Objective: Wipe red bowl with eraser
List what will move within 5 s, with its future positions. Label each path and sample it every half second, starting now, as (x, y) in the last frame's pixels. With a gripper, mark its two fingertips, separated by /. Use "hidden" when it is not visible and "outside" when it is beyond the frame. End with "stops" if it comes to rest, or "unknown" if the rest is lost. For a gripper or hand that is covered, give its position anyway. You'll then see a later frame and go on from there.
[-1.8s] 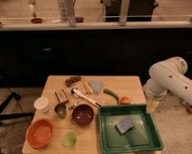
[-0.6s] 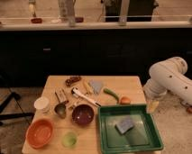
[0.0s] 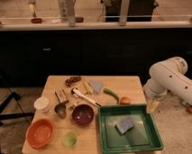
robot's right gripper: (148, 112)/(143, 90) (148, 112)/(143, 90) (148, 112)/(143, 90) (149, 112)/(143, 90) (137, 106)/(132, 86) (127, 103)/(124, 83) (125, 104)/(123, 84) (109, 104)/(112, 84) (105, 104)/(109, 84) (103, 103)/(110, 85) (89, 101)/(100, 86)

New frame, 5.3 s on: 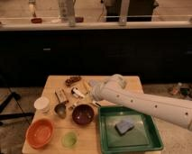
robot's right gripper: (82, 101)/(95, 87) (79, 99)/(93, 85) (79, 99)/(93, 85) (72, 100)/(86, 86) (66, 100)/(80, 86) (59, 98)/(74, 85) (54, 101)/(69, 88) (54, 103)/(68, 90) (55, 102)/(65, 92) (53, 103)/(66, 90) (52, 101)/(66, 88)

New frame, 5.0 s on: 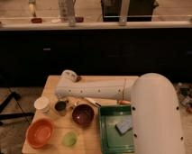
robot's right gripper: (52, 101)/(66, 88) (53, 99)/(63, 89) (54, 100)/(64, 91) (55, 102)/(65, 93) (56, 103)/(67, 94) (55, 105)/(68, 94) (54, 106)/(68, 94) (54, 106)/(68, 94) (55, 105)/(67, 95) (56, 105)/(66, 96) (60, 101)/(63, 99)

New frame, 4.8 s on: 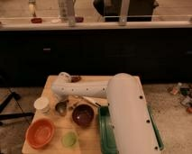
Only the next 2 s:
whiteboard eraser: (61, 96) (60, 94) (58, 95) (56, 99) (53, 103)
robot's right gripper: (59, 103)/(64, 98) (61, 98)/(62, 98) (60, 93)/(61, 93) (59, 90)/(60, 90) (56, 99)/(56, 98)

